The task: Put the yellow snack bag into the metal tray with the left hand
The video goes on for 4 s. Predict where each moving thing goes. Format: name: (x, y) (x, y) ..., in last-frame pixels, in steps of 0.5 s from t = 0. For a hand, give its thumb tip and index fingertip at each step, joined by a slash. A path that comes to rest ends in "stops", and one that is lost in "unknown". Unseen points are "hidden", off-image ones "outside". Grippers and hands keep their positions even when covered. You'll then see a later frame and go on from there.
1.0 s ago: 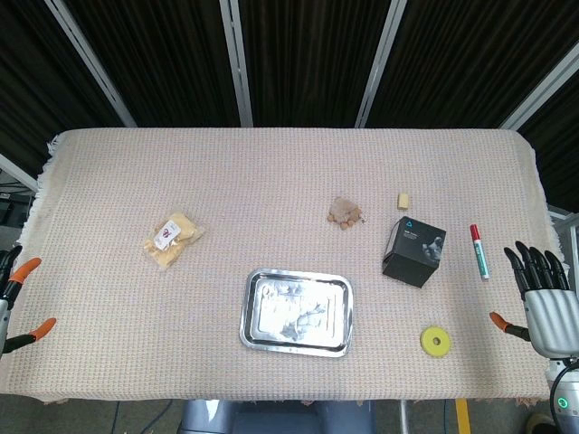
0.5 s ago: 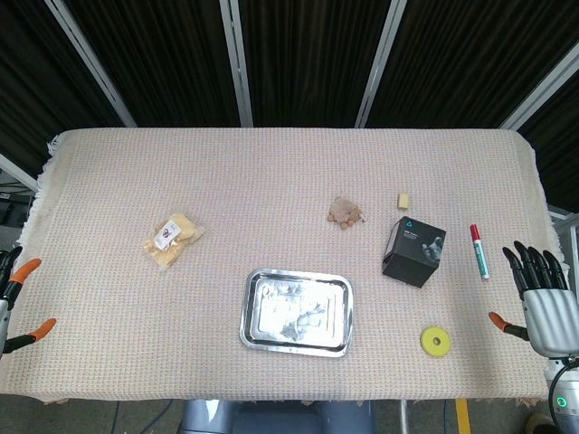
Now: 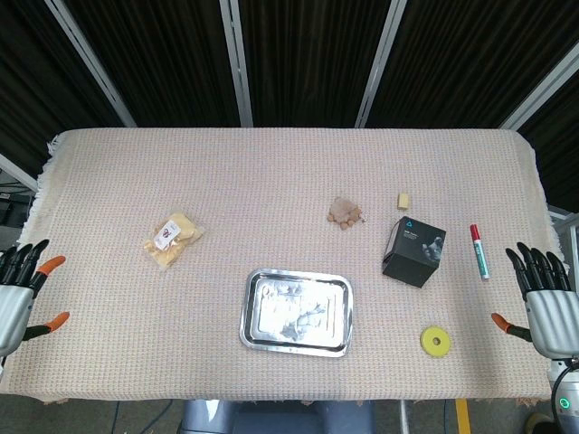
yellow snack bag: (173, 240) (173, 240) (173, 240) (182, 240) (203, 251) (253, 282) (291, 312) (298, 316) (298, 316)
left robot hand: (69, 314)/(64, 258) (106, 293)/(119, 232) (147, 259)/(158, 205) (180, 256)/(190, 211) (206, 263)/(214, 230) (249, 295)/(271, 256) (270, 312)/(301, 263) (212, 294)/(230, 236) (144, 288)/(147, 231)
right robot hand: (492, 315)/(507, 250) (496, 316)/(512, 250) (500, 316)/(517, 250) (505, 317)/(524, 251) (504, 317)/(522, 251) (499, 317)/(516, 251) (504, 319)/(522, 253) (504, 317)/(523, 252) (500, 315)/(518, 250)

